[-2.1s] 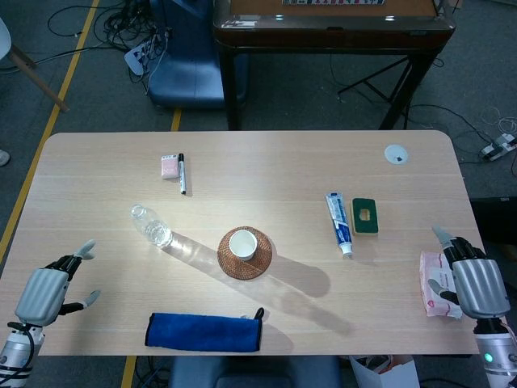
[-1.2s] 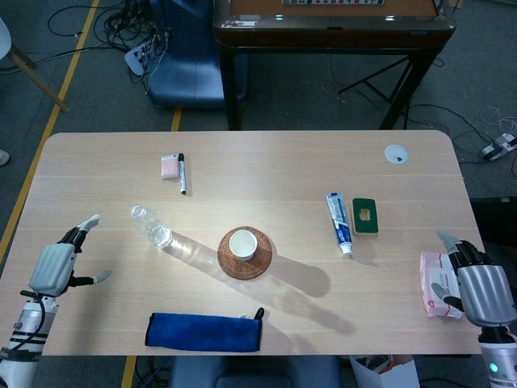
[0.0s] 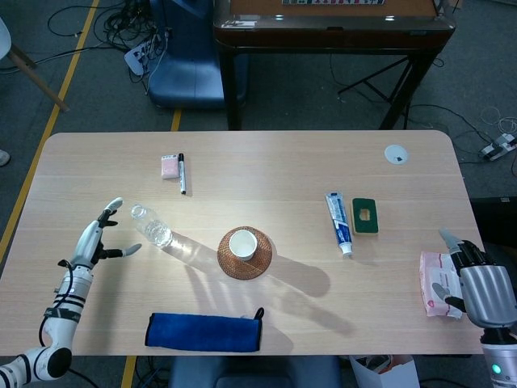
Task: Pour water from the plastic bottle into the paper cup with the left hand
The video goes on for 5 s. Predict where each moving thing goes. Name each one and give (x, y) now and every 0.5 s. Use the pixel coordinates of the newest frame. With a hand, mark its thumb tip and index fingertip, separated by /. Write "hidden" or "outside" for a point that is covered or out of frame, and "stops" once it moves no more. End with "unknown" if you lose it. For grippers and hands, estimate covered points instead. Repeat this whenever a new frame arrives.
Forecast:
clear plastic bottle: (152, 226) (152, 226) (152, 226) (155, 226) (159, 226) (160, 226) (159, 228) (160, 226) (170, 238) (179, 246) (183, 242)
left robot hand: (141, 245)/(121, 199) (152, 244)/(133, 200) (158, 242)/(140, 198) (167, 240)/(151, 198) (173, 239)/(160, 201) (175, 237)/(166, 212) (175, 235)/(166, 216) (179, 234)/(170, 215) (184, 248)/(177, 223) (187, 257)/(183, 234) (188, 254)/(186, 235)

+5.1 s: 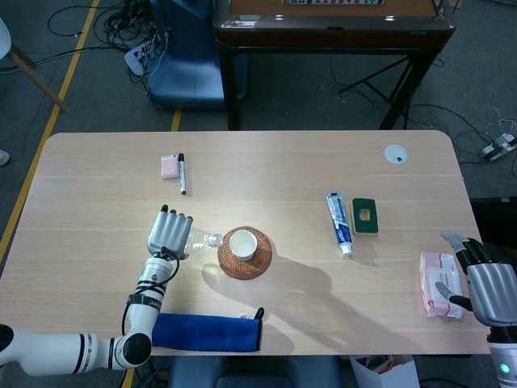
clear plastic bottle: (184, 242) (186, 239) (184, 236) (186, 235) (182, 234) (180, 233) (183, 232) (184, 231) (186, 231) (190, 235) (196, 239)
left robot hand: (188, 254)/(187, 235) (185, 251)/(189, 233) (183, 249)/(187, 230) (183, 248)/(190, 230) (179, 247)/(186, 228) (178, 246)/(183, 227) (179, 245)/(185, 226) (181, 244)/(187, 226) (182, 244)/(188, 226) (187, 247)/(194, 229) (193, 251)/(199, 233)

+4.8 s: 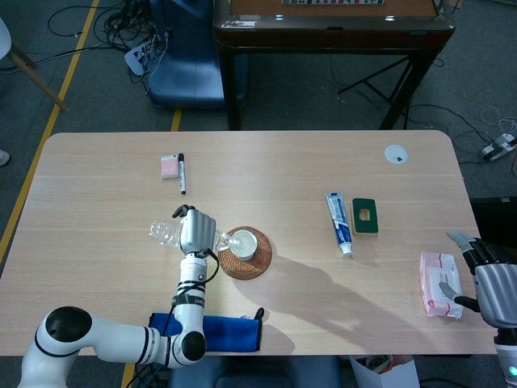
clear plastic bottle: (194, 238) (199, 242) (199, 237) (178, 218) (158, 219) (152, 225) (149, 230) (150, 232) stops
left robot hand: (191, 250)/(198, 231) (195, 254)/(201, 235) (200, 251)/(196, 231) (194, 231)/(183, 207) (177, 224)/(162, 209) (170, 228)/(154, 214) (166, 233)/(151, 217) (167, 234)/(151, 219) (167, 236)/(152, 220) (169, 238)/(155, 219) (169, 239)/(155, 211)

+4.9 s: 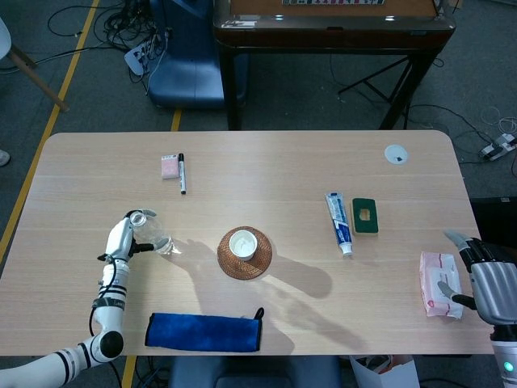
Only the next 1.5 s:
left robot hand: (169, 238)/(157, 214) (168, 240)/(148, 200) (152, 246)/(136, 203) (132, 253)/(118, 208)

